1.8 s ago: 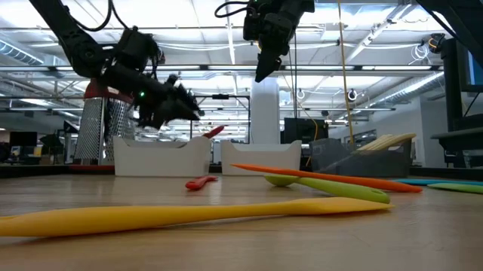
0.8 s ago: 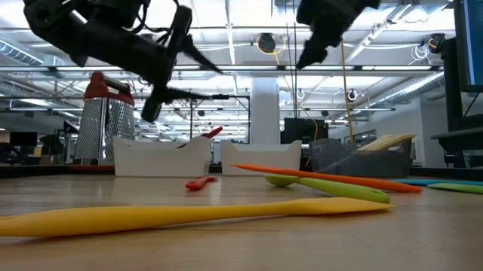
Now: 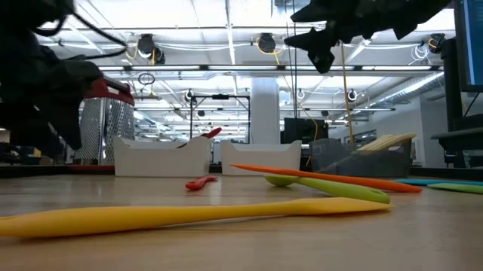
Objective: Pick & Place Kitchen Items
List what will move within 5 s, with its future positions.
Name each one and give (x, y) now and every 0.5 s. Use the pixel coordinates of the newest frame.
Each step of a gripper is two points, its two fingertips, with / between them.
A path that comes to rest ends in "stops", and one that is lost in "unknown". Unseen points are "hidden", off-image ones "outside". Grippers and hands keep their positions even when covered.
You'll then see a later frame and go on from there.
robot's left gripper: (59, 157)/(80, 147) (54, 150)/(78, 142) (57, 146)/(79, 140) (58, 145)/(78, 141) (58, 145)/(78, 141) (61, 144)/(80, 140) stops
robot's right gripper: (287, 18)/(282, 40) (291, 81)/(290, 97) (287, 116)/(292, 126) (277, 144)/(290, 155) (288, 150)/(296, 159) (305, 155)/(302, 161) (327, 160)/(318, 164) (319, 164)/(309, 165) (322, 190)/(311, 186) (320, 191)/(314, 189) (320, 191)/(318, 190)

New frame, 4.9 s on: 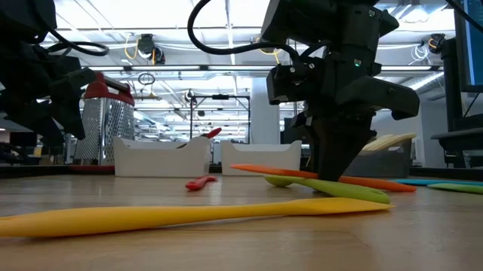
orange spatula: (324, 177) (337, 160) (335, 117) (325, 85) (313, 91) (299, 110) (285, 123) (275, 128) (269, 132) (263, 146) (262, 156)
robot's left gripper: (63, 142)/(82, 138) (65, 141)/(85, 137) (68, 139)/(87, 135) (69, 139)/(88, 135) (70, 139)/(90, 134) (73, 139)/(94, 132) (76, 137)/(96, 130) stops
robot's right gripper: (318, 191)/(316, 190) (331, 176)/(329, 176) (319, 116)/(318, 117) (315, 91)/(316, 93) (308, 90)/(308, 91) (302, 121)/(302, 120) (282, 124)/(282, 124) (279, 138)/(278, 137) (270, 141)/(268, 140) (264, 142)/(262, 139) (271, 129)/(268, 123)

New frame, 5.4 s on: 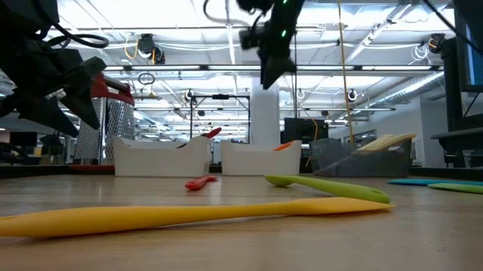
robot's right gripper: (266, 88)/(265, 84) (315, 64)/(315, 64) (431, 94)/(431, 95) outside (476, 149)/(469, 152) (476, 183)/(469, 182) outside/(474, 194) (479, 181)/(468, 180) (457, 182)/(451, 180) (470, 186)/(463, 184) (475, 196)/(473, 193)

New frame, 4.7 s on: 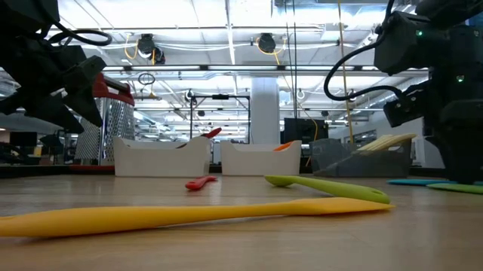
robot's right gripper: (465, 186)/(459, 183) (481, 198)/(481, 198) (463, 185)/(463, 185) (444, 166)/(444, 166) (445, 167)/(444, 166) (445, 194)/(450, 189) (438, 190)/(440, 189) (441, 190)/(442, 190) (430, 179)/(430, 179) (430, 182)/(434, 182) (473, 186)/(477, 185)

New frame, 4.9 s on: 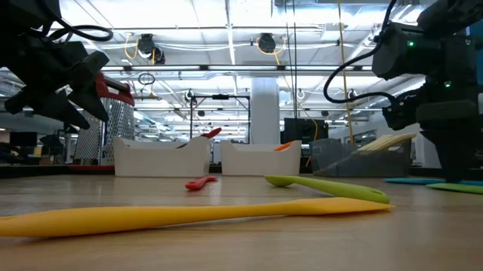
blue spatula: (445, 182) (447, 182) (447, 182) (448, 182) (448, 182) (442, 181) (442, 181) (440, 181) (436, 181) (432, 181) (432, 181)
robot's right gripper: (464, 185)/(468, 185) outside outside outside outside outside outside outside outside outside outside

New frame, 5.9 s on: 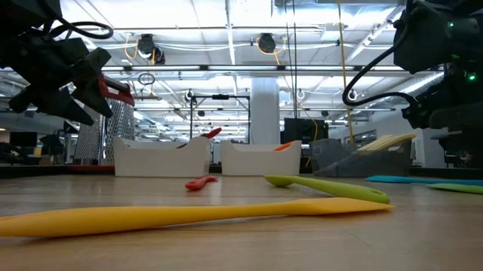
robot's left gripper: (95, 123)/(112, 116) (95, 123)/(112, 116) (95, 123)/(112, 116) (95, 123)/(112, 116) (95, 123)/(112, 116) (95, 123)/(112, 116) (121, 111)/(138, 95) (212, 61)/(224, 39) (271, 69)/(289, 53) (291, 100)/(311, 85) (297, 88)/(315, 76)
robot's right gripper: outside outside outside outside outside outside (481, 184)/outside outside outside outside outside

